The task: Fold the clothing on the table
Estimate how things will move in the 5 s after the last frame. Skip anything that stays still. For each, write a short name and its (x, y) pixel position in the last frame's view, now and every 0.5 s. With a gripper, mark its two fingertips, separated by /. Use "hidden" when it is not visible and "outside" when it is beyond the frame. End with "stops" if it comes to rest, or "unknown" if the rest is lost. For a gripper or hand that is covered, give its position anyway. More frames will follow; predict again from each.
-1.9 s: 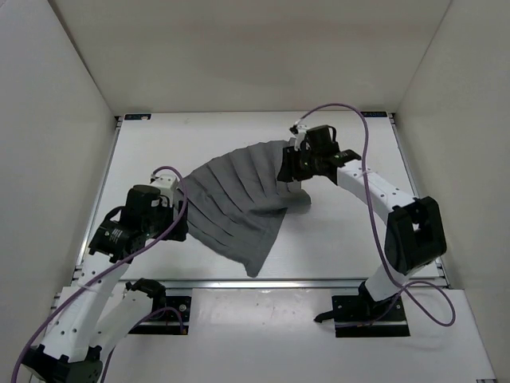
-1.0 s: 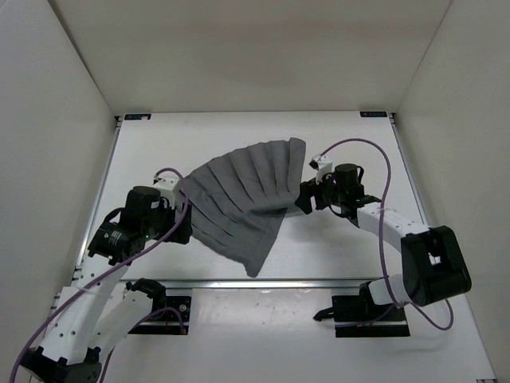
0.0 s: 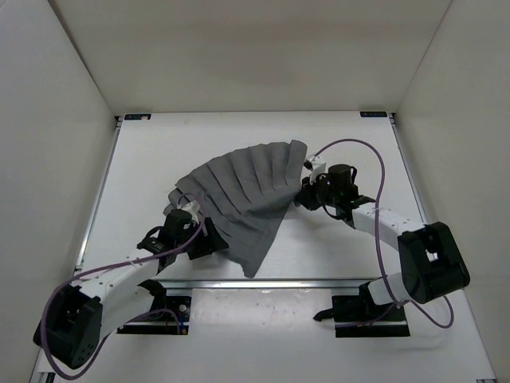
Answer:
gray pleated skirt: (239, 201) (247, 197) (263, 189) (267, 189) (266, 191) (263, 192) (264, 186) (258, 194) (248, 155) (248, 176) (258, 206)
robot's left gripper: (211, 251)/(228, 245) (210, 207)/(212, 207) (189, 221)/(207, 216) (202, 232)/(217, 226) (207, 231)/(207, 231) (206, 236)/(206, 236) (195, 185)/(195, 185) (185, 150)/(185, 150) (174, 94)/(174, 94) (205, 240)/(205, 240) (204, 244)/(204, 244)
robot's right gripper: (295, 197)/(295, 197) (294, 216)/(294, 216) (301, 221)/(309, 221) (305, 230)/(313, 230) (308, 235)/(315, 236) (298, 237)/(301, 237) (304, 189)/(304, 189) (305, 167)/(305, 167) (298, 109)/(298, 109) (298, 220)/(298, 220) (312, 246)/(312, 246)

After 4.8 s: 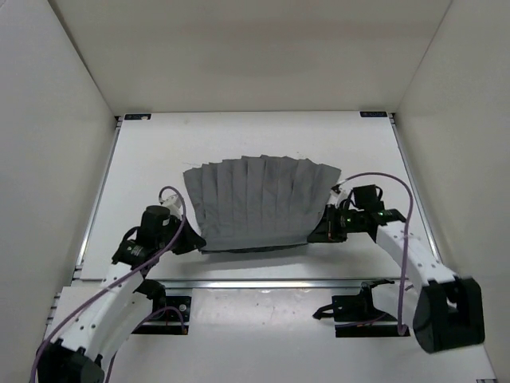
gray pleated skirt: (257, 203) (259, 210) (259, 216) (259, 211) (263, 205) (266, 199) (266, 199) (266, 199) (263, 199) (243, 201) (232, 204)
robot's left gripper: (204, 242)/(204, 242) (199, 240)/(199, 240) (203, 216)/(203, 216) (206, 198)/(206, 197) (187, 190)/(200, 180) (204, 225)/(218, 219) (201, 235)/(215, 228) (204, 240)/(215, 234) (212, 236)/(212, 236) stops
robot's right gripper: (309, 239)/(309, 239) (312, 256)/(312, 256) (310, 222)/(310, 222) (307, 193)/(307, 193) (306, 157)/(314, 167) (312, 181)/(327, 186) (321, 195)/(339, 202) (326, 200)/(326, 200) (320, 191)/(320, 191) (244, 178)/(244, 178) (219, 218)/(219, 218)

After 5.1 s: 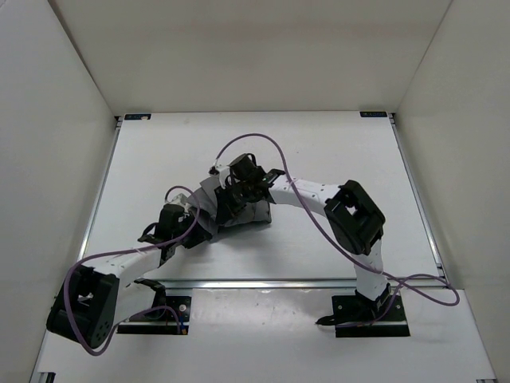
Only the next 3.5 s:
gray pleated skirt: (231, 204) (228, 203) (227, 202) (223, 202) (217, 201) (226, 198) (252, 188) (252, 188)
robot's left gripper: (210, 234)/(210, 234) (207, 235)/(207, 235) (195, 239)/(204, 234) (190, 239)/(198, 234) (190, 240)/(199, 235) (190, 241)/(198, 235) (186, 240)/(206, 230) (190, 222)/(214, 219)
robot's right gripper: (216, 223)/(216, 223) (207, 234)/(207, 234) (203, 216)/(213, 205) (257, 198)/(265, 195) (238, 206)/(238, 206) (255, 203)/(255, 203) (261, 198)/(277, 197) (286, 173)/(306, 168)

